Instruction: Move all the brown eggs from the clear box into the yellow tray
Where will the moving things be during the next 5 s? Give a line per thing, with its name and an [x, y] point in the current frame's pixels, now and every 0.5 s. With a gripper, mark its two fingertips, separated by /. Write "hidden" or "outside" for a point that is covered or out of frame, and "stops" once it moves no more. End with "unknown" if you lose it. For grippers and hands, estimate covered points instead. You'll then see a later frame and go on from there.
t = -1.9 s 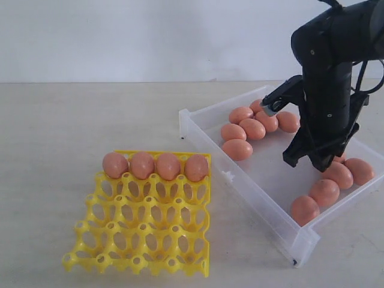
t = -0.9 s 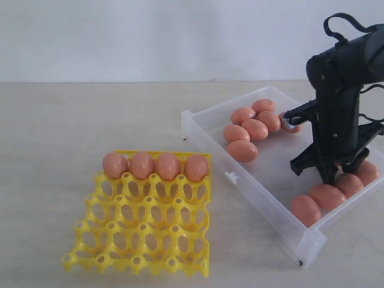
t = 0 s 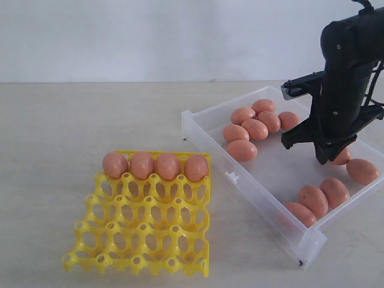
brown egg: [313, 201] [319, 200] [319, 199] [319, 199] [320, 199] [320, 200] [272, 87] hidden hidden hidden [87, 178]
brown egg: [299, 215] [299, 211] [298, 209] [298, 210] [297, 210] [296, 210] [305, 203] [319, 196] [325, 193] stops
brown egg: [334, 193] [340, 191] [340, 191] [343, 190] [347, 189] [348, 189] stops
robot's right gripper: [322, 159]/[326, 157] [301, 178]/[335, 170] [293, 181]/[323, 175] [298, 180]/[329, 174] [300, 199]/[330, 193] [305, 201]/[327, 196] [265, 105]/[287, 106] outside [68, 3]/outside [42, 151]/[70, 140] [77, 194]/[96, 174]

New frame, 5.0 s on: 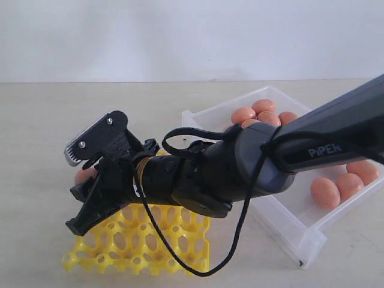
brown egg: [87, 178] [93, 175] [100, 172] hidden [105, 184] stops
brown egg: [325, 193] [325, 193] [325, 193] [325, 193] [325, 193] [325, 193] [325, 193] [326, 195] [324, 194] [300, 162] [260, 112]
robot's right gripper: [75, 191]/[95, 172] [90, 184]/[108, 167] [90, 185]/[108, 166] [86, 188]/[111, 163] [181, 131]/[182, 130] [340, 156]/[352, 148] [313, 177]/[334, 163] [308, 199]/[327, 185] [310, 200]/[328, 187] [282, 158]/[302, 149] [244, 96]/[266, 95]

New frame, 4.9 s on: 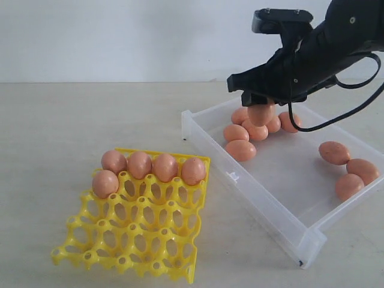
brown egg: [260, 112] hidden hidden hidden hidden hidden hidden [131, 187] stops
robot's right gripper: [245, 100]/[267, 99] [168, 131]/[187, 119] [97, 113]/[123, 106] [102, 172]/[125, 157] [107, 183]/[129, 168] [107, 179]/[128, 163] [105, 181]/[128, 163] [100, 119]/[132, 106] [275, 59]/[307, 50] outside outside

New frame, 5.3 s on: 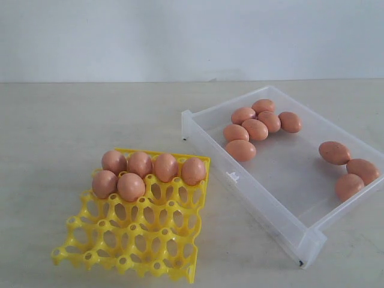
brown egg: [241, 150] [241, 150] [241, 150] [240, 150] [240, 148] [262, 117] [243, 111] [167, 150] [143, 167] [146, 175] hidden
brown egg: [349, 187] [349, 187] [349, 187] [348, 187] [347, 187] [340, 191] [335, 193] [337, 190] stops
brown egg: [236, 134] [236, 134] [236, 134] [236, 134] hidden hidden [227, 133] hidden [227, 133] stops
clear plastic box: [289, 170] [289, 170] [289, 170] [289, 170] [288, 170] [284, 172] [280, 173] stops
robot's right gripper: outside [315, 55]/[315, 54] [262, 145]/[267, 119] [244, 163]/[244, 137] [241, 160]/[241, 140] [232, 133]/[248, 122] [203, 87]/[223, 83] [156, 158]/[168, 149] [135, 179]/[152, 165] [138, 189]/[156, 173] [136, 181]/[159, 162]

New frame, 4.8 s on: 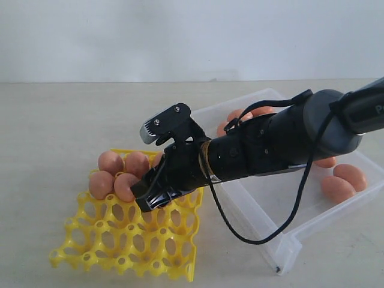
brown egg: hidden [250, 132] [250, 132] [250, 132] [250, 132] [250, 133] [251, 139] hidden [244, 53] [184, 137] [180, 169]
brown egg: [227, 133] [227, 133] [227, 133] [227, 133] [227, 133] [225, 133] [221, 131] [217, 128] stops
robot's right gripper: [135, 191]/[158, 171] [222, 103]/[249, 86] [258, 126]/[264, 114] [250, 134]/[262, 101] [237, 124]/[250, 102] [239, 142]/[255, 121] [244, 148]/[254, 135] [214, 123]/[233, 120] [257, 58]/[282, 54] [159, 153]/[174, 146] [168, 191]/[182, 180]

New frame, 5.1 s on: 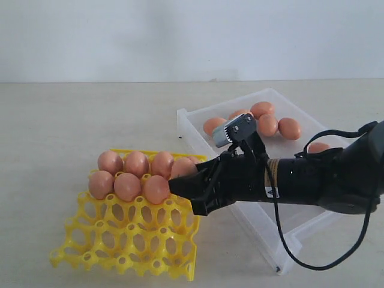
brown egg: [101, 185] [90, 184] stops
brown egg: [127, 187] [116, 184] stops
brown egg: [157, 189] [142, 185] [143, 184] stops
brown egg: [183, 172] [164, 175] [168, 177] [176, 183] stops
brown egg: [268, 125] [268, 125] [268, 125] hidden [268, 125] [268, 125] [268, 125] [269, 125] [261, 121] [229, 88] [218, 53]
yellow egg tray: [136, 215] [124, 211] [125, 210] stops
robot's right gripper: [172, 185]/[186, 174] [157, 190]/[170, 172] [157, 190]/[170, 172] [154, 153]/[178, 133] [253, 73]/[280, 51] [259, 126]/[282, 110] [247, 119]/[272, 108] [258, 125]/[284, 119] [259, 132]/[278, 128] [211, 86]/[232, 80] [209, 56]/[227, 37]

